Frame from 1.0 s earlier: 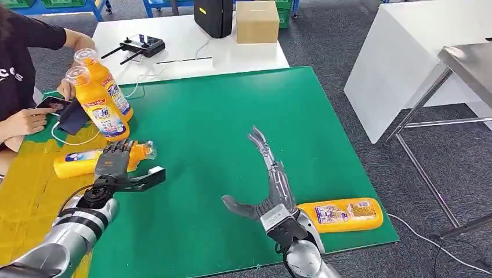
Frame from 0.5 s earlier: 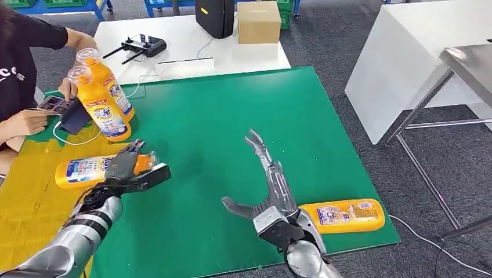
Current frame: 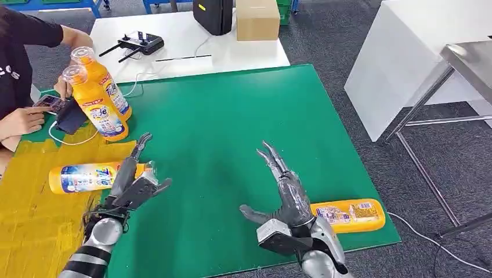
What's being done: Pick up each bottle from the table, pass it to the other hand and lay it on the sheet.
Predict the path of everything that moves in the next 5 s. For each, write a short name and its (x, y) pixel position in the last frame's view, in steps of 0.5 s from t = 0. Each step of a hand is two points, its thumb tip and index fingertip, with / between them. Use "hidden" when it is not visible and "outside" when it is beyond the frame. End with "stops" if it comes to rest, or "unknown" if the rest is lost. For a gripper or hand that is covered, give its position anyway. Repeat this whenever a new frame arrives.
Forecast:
orange detergent bottle: (100, 177) (101, 173) (101, 174) (72, 174) (17, 129) (5, 70) (54, 29) (114, 43) (135, 59) stops
orange detergent bottle: (333, 217) (333, 217) (333, 217) (333, 217) (333, 217) (327, 210) (313, 197) (301, 160) (281, 143) (243, 150) (204, 156)
left robot hand: (171, 180)/(151, 134) (164, 193)/(138, 138) (164, 196)/(138, 141) (165, 194)/(139, 141) (168, 194)/(143, 139) (172, 193)/(147, 139) (178, 196)/(156, 141) (190, 199)/(177, 140) (204, 197)/(199, 135) (209, 191)/(203, 133) (214, 184)/(208, 131)
right robot hand: (241, 207)/(257, 150) (281, 224)/(284, 178) (338, 239)/(336, 191) (345, 239)/(347, 193) (344, 237)/(347, 191) (339, 232)/(341, 192) (327, 219)/(331, 183) (307, 189)/(321, 154) (275, 174)/(297, 145) (243, 185)/(260, 151) (210, 197)/(223, 156)
human hand on the left: (42, 109)/(53, 108) (42, 109)/(54, 108) (29, 121)/(39, 126) (34, 147)/(41, 170) (19, 127)/(15, 145) (5, 79)/(16, 80) (51, 26)/(66, 34) (110, 41)/(123, 49) (115, 61)/(126, 67) (84, 67)/(94, 72) (54, 73)/(62, 78)
human hand on the right: (69, 91)/(63, 99) (65, 89)/(55, 98) stops

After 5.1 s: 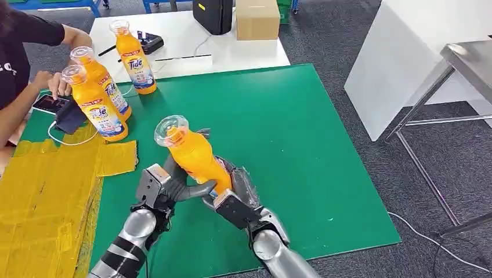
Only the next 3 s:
orange detergent bottle: (197, 157) (194, 156) (193, 155) (147, 139) (124, 150) (101, 161) (88, 167)
left robot hand: (215, 183)/(209, 131) (213, 180)/(196, 144) (213, 178)/(194, 144) (167, 150)/(131, 131) (144, 161)/(116, 138) (121, 172)/(101, 146) (108, 178)/(92, 151)
right robot hand: (204, 199)/(216, 157) (201, 197)/(214, 159) (200, 196)/(214, 158) (209, 202)/(229, 145) (223, 199)/(244, 142) (237, 196)/(259, 140) (245, 194)/(268, 138)
human hand on the left: (48, 74)/(55, 79) (43, 87)/(52, 86) outside outside outside outside outside

